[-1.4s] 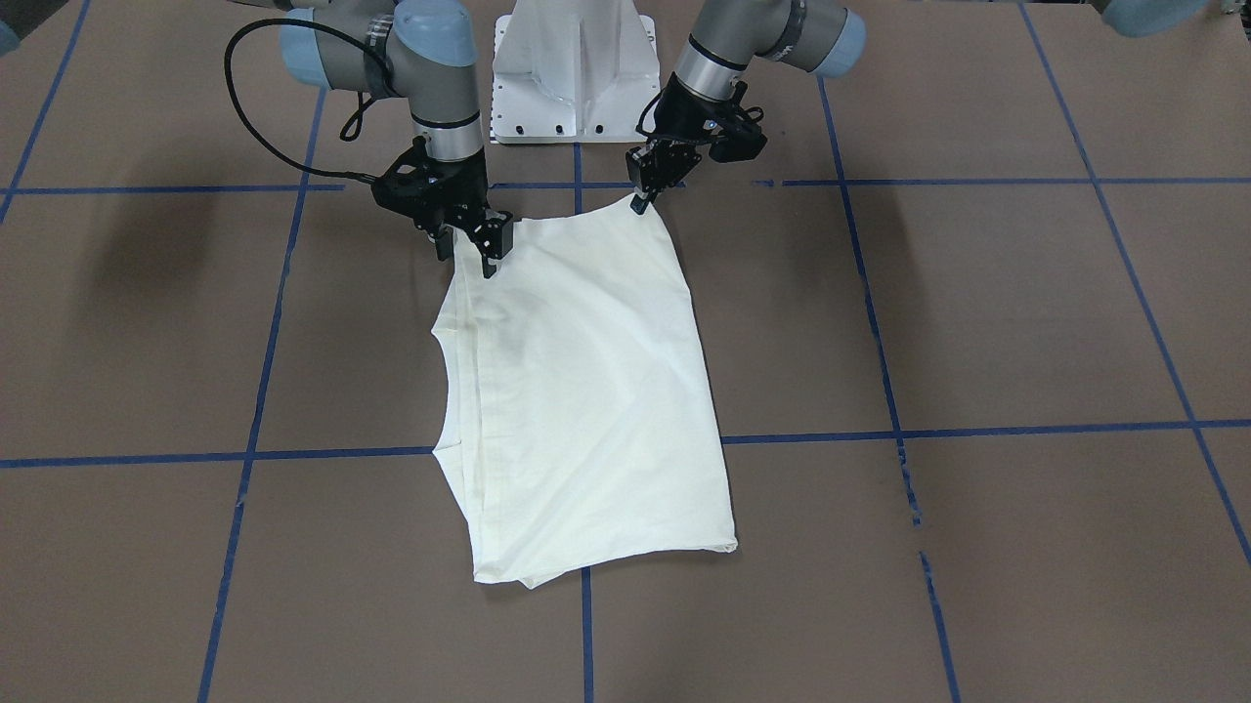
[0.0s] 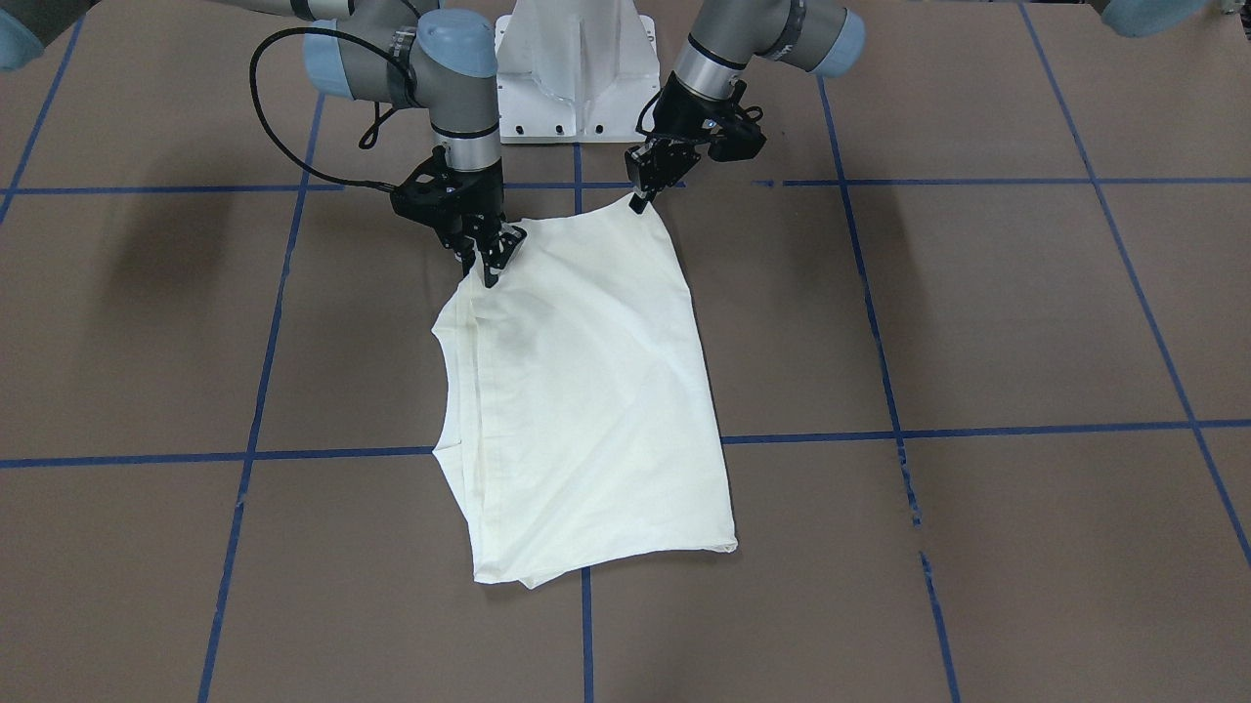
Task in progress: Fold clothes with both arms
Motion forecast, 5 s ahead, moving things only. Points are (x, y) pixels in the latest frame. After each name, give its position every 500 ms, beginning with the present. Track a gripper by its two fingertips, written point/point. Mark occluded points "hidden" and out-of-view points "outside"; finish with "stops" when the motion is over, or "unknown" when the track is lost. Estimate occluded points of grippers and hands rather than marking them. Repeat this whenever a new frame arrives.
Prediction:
white folded shirt: (581, 404) (575, 356) (569, 309) (565, 271) (565, 268) (566, 304) (567, 339) (565, 345) stops
robot's left gripper: (638, 212)/(636, 212) (636, 208)/(634, 208) (641, 142)/(639, 142) (659, 82)/(657, 82) (657, 106)/(654, 106) (665, 183)/(663, 183) (673, 257)/(670, 257) (671, 313)/(668, 313) (663, 340)/(660, 340) (683, 336)/(653, 340) (744, 318)/(672, 314)
robot's right gripper: (492, 286)/(469, 277) (485, 280)/(482, 279) (481, 243)/(478, 242) (455, 151)/(452, 151) (465, 178)/(462, 178) (467, 246)/(464, 245) (472, 306)/(468, 305) (477, 349)/(474, 348) (474, 357)/(471, 355) (489, 374)/(462, 365) (532, 338)/(465, 327)

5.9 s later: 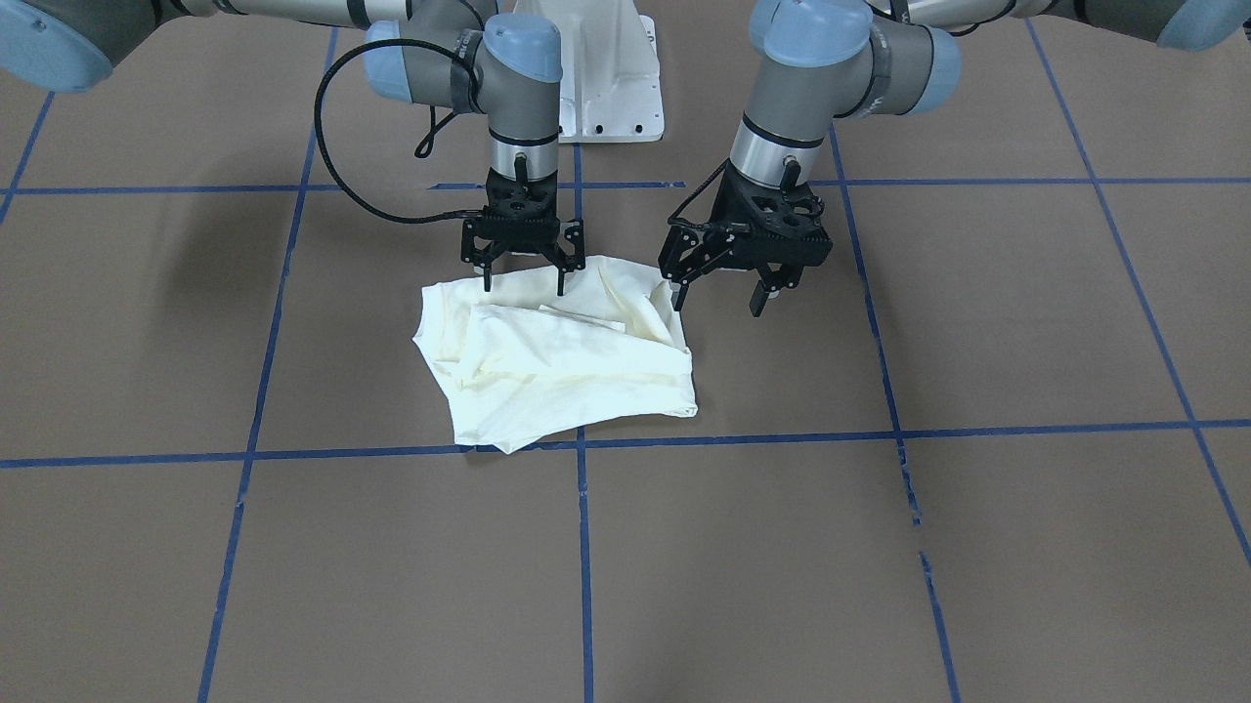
robot's left gripper: (751, 314)/(679, 308) (751, 309)/(678, 302) (750, 307)/(678, 300) (753, 304)/(681, 297) (731, 291)/(662, 285) (682, 276)/(627, 272) (665, 288)/(630, 287) (670, 304)/(637, 303) (657, 315)/(628, 315) (650, 315)/(637, 315) (654, 315)/(653, 315)
robot's right gripper: (557, 293)/(491, 289) (548, 313)/(482, 308) (526, 368)/(457, 359) (484, 458)/(408, 444) (500, 456)/(421, 446) (500, 444)/(421, 435) (492, 439)/(412, 430) stops

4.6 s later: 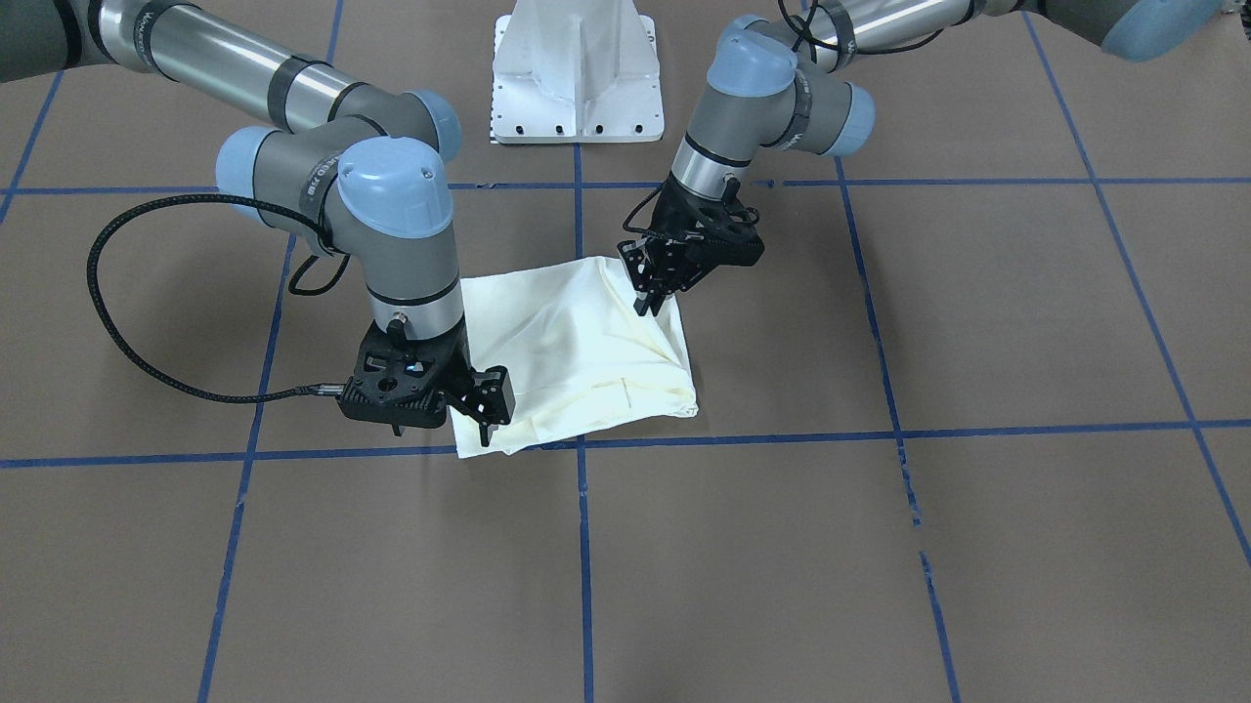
white folded shirt: (565, 353) (566, 353) (573, 353) (582, 352) (584, 351) (584, 351) (584, 351) (584, 351) (589, 350) stops
robot's left gripper: (649, 314)/(639, 313) (662, 316)/(661, 316) (683, 320)/(681, 320) (697, 324)/(696, 324) (703, 317)/(689, 316) (730, 302)/(674, 297) (720, 295)/(668, 291) (690, 293)/(670, 292) (689, 296)/(687, 296) (698, 297)/(694, 297) (712, 286)/(662, 280)

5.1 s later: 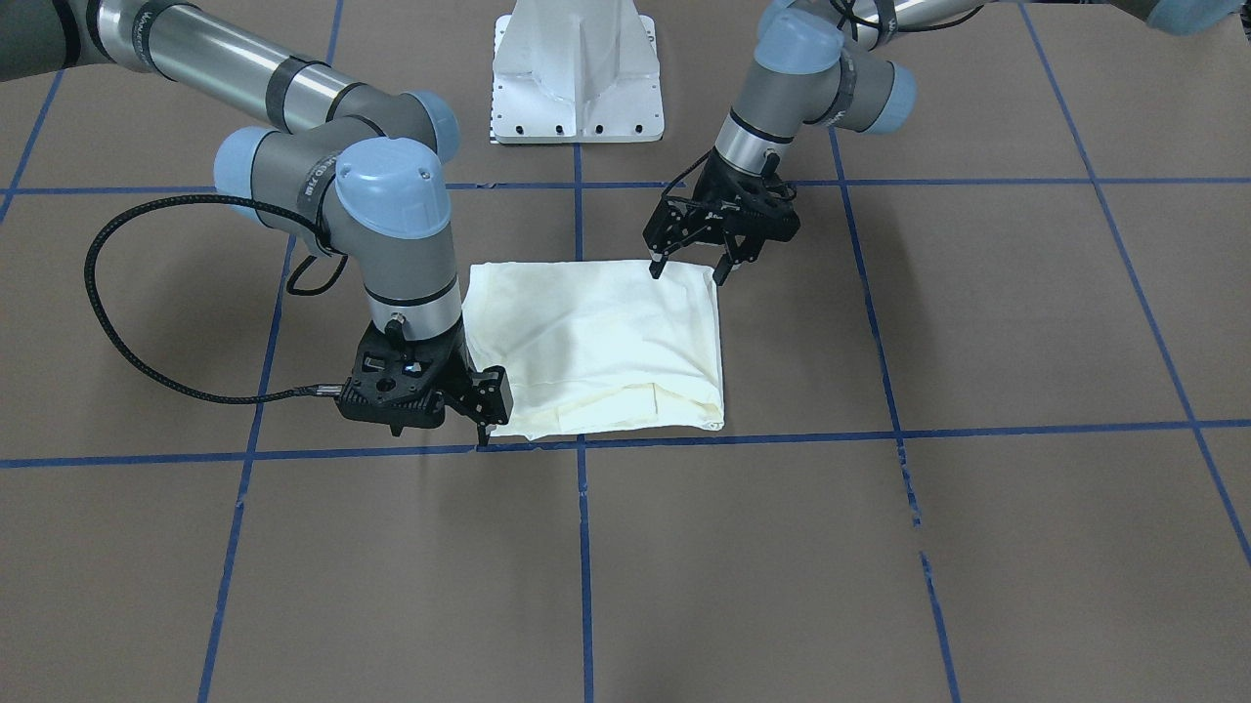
robot's left gripper: (711, 285)/(657, 279) (690, 292)/(631, 288) (712, 296)/(656, 294) (719, 296)/(663, 294) (742, 306)/(680, 297) (891, 282)/(814, 264) (1185, 272)/(1086, 248) outside outside outside outside
robot's right gripper: (481, 441)/(403, 431) (482, 441)/(403, 431) (479, 442)/(400, 432) (476, 443)/(397, 434) (473, 443)/(394, 434) (360, 423)/(272, 424) (75, 342)/outside outside outside outside outside

